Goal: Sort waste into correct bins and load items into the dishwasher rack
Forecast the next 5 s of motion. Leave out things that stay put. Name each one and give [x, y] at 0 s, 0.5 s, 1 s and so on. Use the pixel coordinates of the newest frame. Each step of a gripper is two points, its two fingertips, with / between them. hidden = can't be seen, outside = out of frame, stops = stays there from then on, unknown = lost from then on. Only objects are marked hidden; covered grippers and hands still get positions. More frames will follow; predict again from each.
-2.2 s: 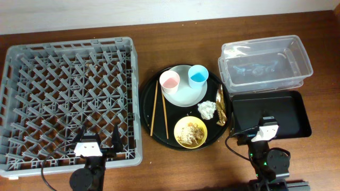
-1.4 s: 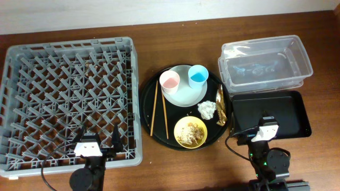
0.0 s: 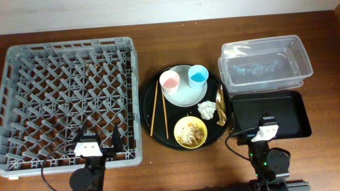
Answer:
left gripper: [84, 126]/[116, 125] [84, 126]/[116, 125] [84, 126]/[116, 125] [84, 126]/[116, 125] [84, 128]/[117, 127] [93, 118]/[118, 118] [116, 98]/[130, 99] [136, 97]/[152, 98] [149, 105]/[164, 107] [151, 107]/[160, 109] [152, 107]/[156, 108]

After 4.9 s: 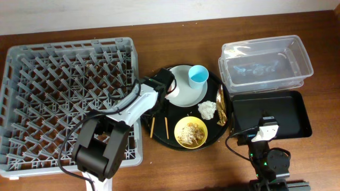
wooden chopstick: [155, 110] [151, 98] [122, 91] [125, 96] [127, 102] stops
pink cup: [170, 87] [174, 90] [174, 90] [174, 90] [174, 90] [174, 90] [174, 90] [174, 90] [178, 92] [185, 94] [185, 94]
left gripper: [153, 109]/[157, 110] [149, 97]/[153, 98] [120, 92]/[124, 92] [124, 95]/[127, 96] [122, 93]/[136, 94] [134, 98]/[152, 100] [154, 108]/[169, 111] [159, 110]/[170, 113] [159, 109]/[165, 110] [152, 106]/[166, 108] [154, 109]/[168, 112]

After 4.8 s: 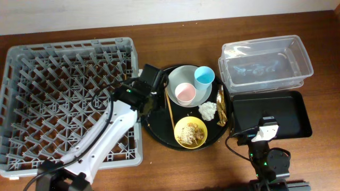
wooden chopstick: [170, 110] [170, 110] [169, 111] [168, 111] [159, 96] [125, 100] stops
left gripper: [147, 106]/[162, 109] [164, 112]/[177, 116] [165, 113]/[174, 115] [166, 113]/[171, 114] [158, 104]/[161, 105] [124, 105]/[127, 105] [122, 106]/[134, 106] [119, 100]/[137, 101] [115, 94]/[133, 93] stops

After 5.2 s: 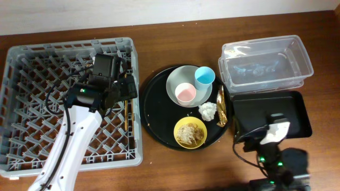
yellow bowl: [190, 132] [190, 132] [190, 132] [190, 132] [190, 132] [190, 132] [190, 132] [190, 132] [190, 132] [191, 131] [219, 120]
right gripper: [235, 118]/[267, 112] [249, 123]/[249, 102] [235, 134]/[231, 116] [216, 141]/[208, 126] [212, 140]/[204, 126] [205, 138]/[197, 126] [196, 140]/[190, 128] [186, 144]/[187, 135] [181, 145]/[184, 139] [182, 144]/[184, 140] [210, 125]/[213, 121]

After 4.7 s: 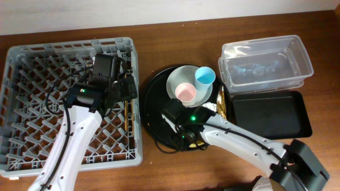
yellow bowl: [192, 131] [238, 112] [265, 101] [269, 102] [277, 102] [248, 106] [198, 118] [181, 131] stops
food scraps: hidden hidden [270, 110] [273, 118] stops
right gripper: [182, 143]/[185, 140] [229, 112]/[232, 109] [261, 96]/[262, 92] [274, 99]/[273, 95] [285, 99]/[285, 95] [252, 106]/[251, 101] [190, 126]/[190, 122] [172, 136]/[175, 132] [175, 123]/[179, 117] [178, 109]/[183, 103] [200, 94]/[202, 90]

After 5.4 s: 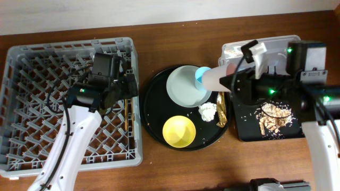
pink cup: [218, 78] [200, 81] [188, 88] [186, 86] [167, 74] [135, 62] [104, 69] [106, 79] stops
left gripper: [117, 94]/[134, 91] [183, 93]/[173, 76] [187, 101]/[179, 79] [184, 97]/[175, 78] [164, 83]/[155, 67] [135, 69]/[125, 58] [109, 74]/[101, 63] [107, 83]/[103, 66] [110, 88]/[102, 72] [114, 90]/[103, 78] [114, 90]/[103, 78]
right gripper: [221, 83]/[220, 80] [208, 86]/[209, 84] [199, 94]/[200, 88] [202, 93]/[207, 78] [211, 96]/[215, 84] [218, 99]/[222, 88] [219, 101]/[223, 90] [217, 103]/[221, 92] [210, 110]/[214, 100] [203, 113]/[207, 107] [201, 109]/[203, 105]

